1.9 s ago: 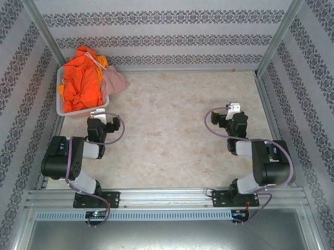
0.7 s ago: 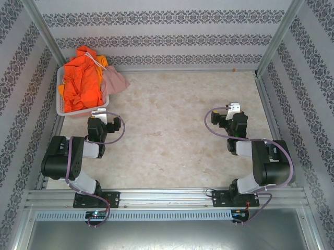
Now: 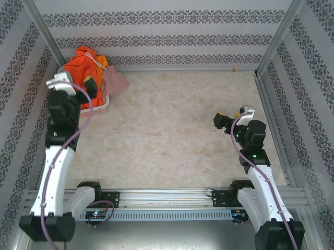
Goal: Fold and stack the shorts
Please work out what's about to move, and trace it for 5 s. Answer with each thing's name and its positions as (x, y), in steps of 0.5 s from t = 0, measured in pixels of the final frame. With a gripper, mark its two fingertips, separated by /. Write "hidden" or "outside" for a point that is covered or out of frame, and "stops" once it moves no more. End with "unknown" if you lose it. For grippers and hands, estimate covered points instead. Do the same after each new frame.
red-orange drawstring shorts: (82, 81) (82, 81) (82, 82) (87, 81) (117, 73) (171, 114) (183, 124) (165, 101) (143, 73) (127, 55) (134, 81)
robot's left gripper: (66, 85)/(89, 79) (85, 85)/(96, 81) (94, 88)/(94, 88) (70, 57)/(70, 57) (100, 16)/(100, 16) (154, 75)/(169, 82) (145, 94)/(164, 99) (150, 92)/(166, 90) (158, 89)/(158, 89) (163, 44)/(163, 44) (174, 112)/(190, 123)
robot's right gripper: (218, 112)/(234, 114) (212, 119)/(226, 122) (211, 120)/(225, 123) (211, 120)/(226, 122) (213, 116)/(228, 119) (219, 111)/(236, 115) (211, 119)/(227, 123) (202, 125)/(217, 129) (198, 127)/(214, 130) (205, 110)/(221, 113) (213, 115)/(230, 119)

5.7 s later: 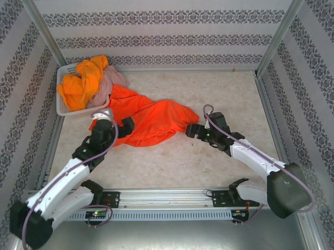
red-orange drawstring shorts: (144, 118) (144, 118) (144, 118) (143, 118) (140, 117) (138, 116) (139, 110) (143, 97) (131, 90) (156, 120) (172, 123)
robot's left gripper: (113, 123)/(130, 119) (105, 145)/(117, 137) (112, 142)/(114, 141) (102, 96)/(102, 96) (107, 85)/(107, 85) (107, 89)/(107, 89) (97, 77)/(97, 77) (70, 47)/(70, 47) (43, 19)/(43, 19) (111, 60)/(111, 60) (134, 60)/(134, 60)
robot's right gripper: (188, 130)/(202, 133) (188, 126)/(202, 131) (190, 126)/(204, 129) (180, 134)/(193, 125) (181, 144)/(188, 132) (186, 131)/(186, 131) (198, 105)/(198, 104) (213, 88)/(213, 88) (224, 87)/(225, 87) (223, 96)/(223, 96) (223, 98)/(224, 98)

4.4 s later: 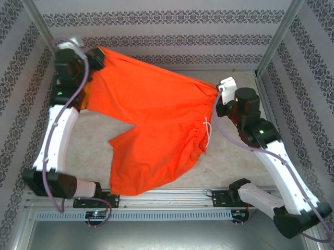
red-orange drawstring shorts: (152, 119) (172, 123) (172, 121) stops
robot's left gripper: (99, 49)/(99, 49) (131, 61)/(131, 61) (133, 47)/(143, 42) (118, 79)/(132, 71) (118, 129)/(130, 120) (116, 136)/(128, 127) (114, 136)/(127, 127) (113, 131)/(126, 122) (112, 128)/(125, 119) (128, 104)/(137, 98) (136, 100)/(144, 94)
robot's right gripper: (221, 93)/(221, 93) (223, 101)/(223, 101) (231, 77)/(242, 79) (194, 93)/(207, 96) (153, 100)/(165, 96) (147, 96)/(156, 92) (151, 97)/(151, 97) (160, 84)/(160, 84) (146, 95)/(150, 97) (167, 82)/(177, 85) (187, 111)/(198, 115)

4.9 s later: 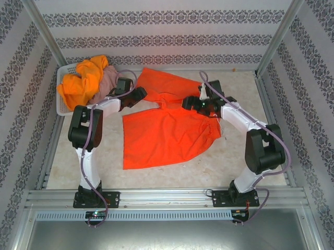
red-orange drawstring shorts: (170, 120) (168, 122) (166, 123) (165, 124) (165, 124) (165, 126) (166, 126) (166, 126) (166, 124) (168, 122) (169, 119)
robot's left gripper: (136, 100)/(144, 94) (142, 97)/(143, 96) (135, 81)/(136, 80) (127, 98)/(142, 94) (137, 100)/(150, 94) (134, 102)/(146, 95) (125, 107)/(138, 101) (133, 150)/(147, 144) (134, 140)/(147, 134) (124, 135)/(137, 129) (119, 163)/(128, 157)
robot's right gripper: (184, 105)/(195, 109) (190, 122)/(202, 127) (193, 132)/(204, 137) (195, 127)/(206, 131) (193, 123)/(205, 128) (196, 134)/(208, 139) (198, 126)/(211, 132) (192, 100)/(205, 107) (199, 93)/(209, 102) (203, 90)/(211, 101) (212, 85)/(221, 95)

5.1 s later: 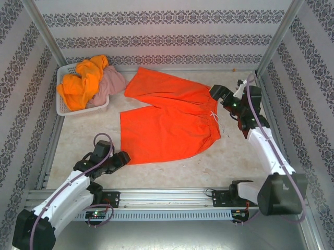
red-orange drawstring shorts: (169, 119) (169, 118) (164, 114) (162, 115) (162, 115) (159, 115) (150, 120) (149, 120) (154, 113) (159, 115) (160, 117)
robot's left gripper: (119, 164)/(128, 159) (125, 157)/(125, 157) (111, 138)/(111, 138) (108, 139)/(108, 139) (108, 139)/(108, 139) (102, 126)/(102, 126) (90, 97)/(90, 97) (107, 79)/(107, 79) (127, 57)/(127, 57) (132, 67)/(144, 61) (131, 82)/(144, 76)
robot's right gripper: (212, 89)/(222, 97) (201, 110)/(216, 110) (192, 140)/(201, 126) (202, 152)/(204, 140) (204, 148)/(205, 145) (202, 141)/(202, 141) (204, 147)/(204, 147) (205, 144)/(205, 144) (207, 136)/(207, 136) (211, 130)/(221, 125) (182, 122)/(195, 123)

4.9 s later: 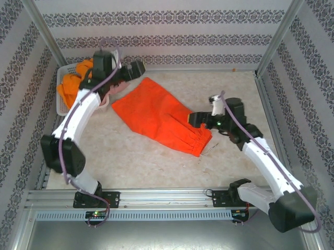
red-orange drawstring shorts: (160, 117) (160, 120) (161, 122) (159, 126) (158, 129) (156, 129) (154, 128) (171, 127) (200, 122) (197, 124) (191, 126)
robot's left gripper: (128, 73)/(143, 67) (137, 115)/(149, 108) (133, 125)/(145, 119) (120, 145)/(134, 139) (116, 143)/(130, 137) (116, 143)/(130, 137) (116, 142)/(130, 136) stops
robot's right gripper: (189, 117)/(203, 116) (176, 136)/(189, 141) (185, 133)/(199, 137) (188, 132)/(203, 134) (207, 122)/(223, 128) (201, 134)/(212, 138) (203, 135)/(206, 136) (222, 127)/(222, 127) (245, 101)/(246, 101) (227, 97)/(228, 97) (178, 109)/(183, 107)

